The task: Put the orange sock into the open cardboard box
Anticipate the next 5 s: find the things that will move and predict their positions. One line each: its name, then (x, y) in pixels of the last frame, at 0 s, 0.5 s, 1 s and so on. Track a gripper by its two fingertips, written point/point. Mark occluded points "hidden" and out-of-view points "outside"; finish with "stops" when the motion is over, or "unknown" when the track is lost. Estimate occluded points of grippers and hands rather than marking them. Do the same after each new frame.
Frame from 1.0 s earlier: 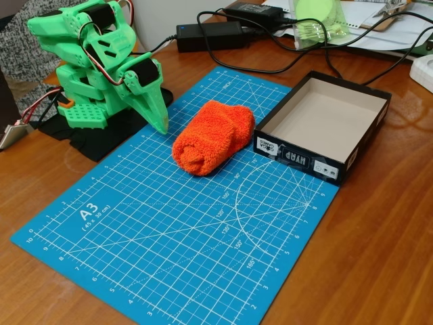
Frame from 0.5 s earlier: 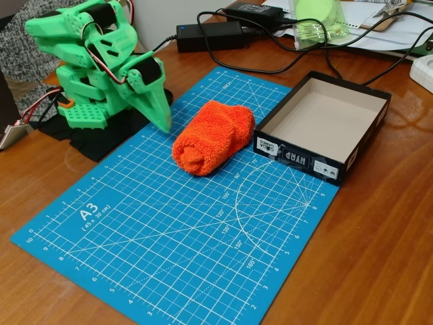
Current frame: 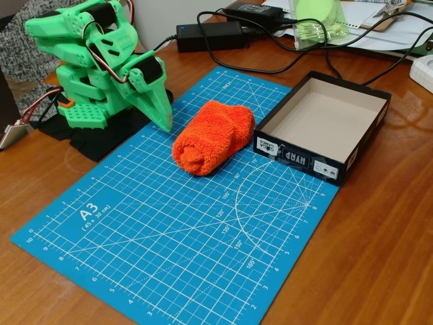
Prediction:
orange sock: (213, 137) (213, 137) (213, 137) (199, 139) (265, 77) (305, 83) (328, 131) stops
gripper: (169, 128)/(169, 128) (177, 110)/(186, 109) (178, 146)/(219, 142) (182, 148)/(184, 148) (258, 52)/(259, 51) (302, 107)/(304, 107) (317, 103)/(338, 92) (275, 99)/(278, 98) (172, 120)/(172, 120) (164, 132)/(164, 132) (175, 131)/(175, 131)

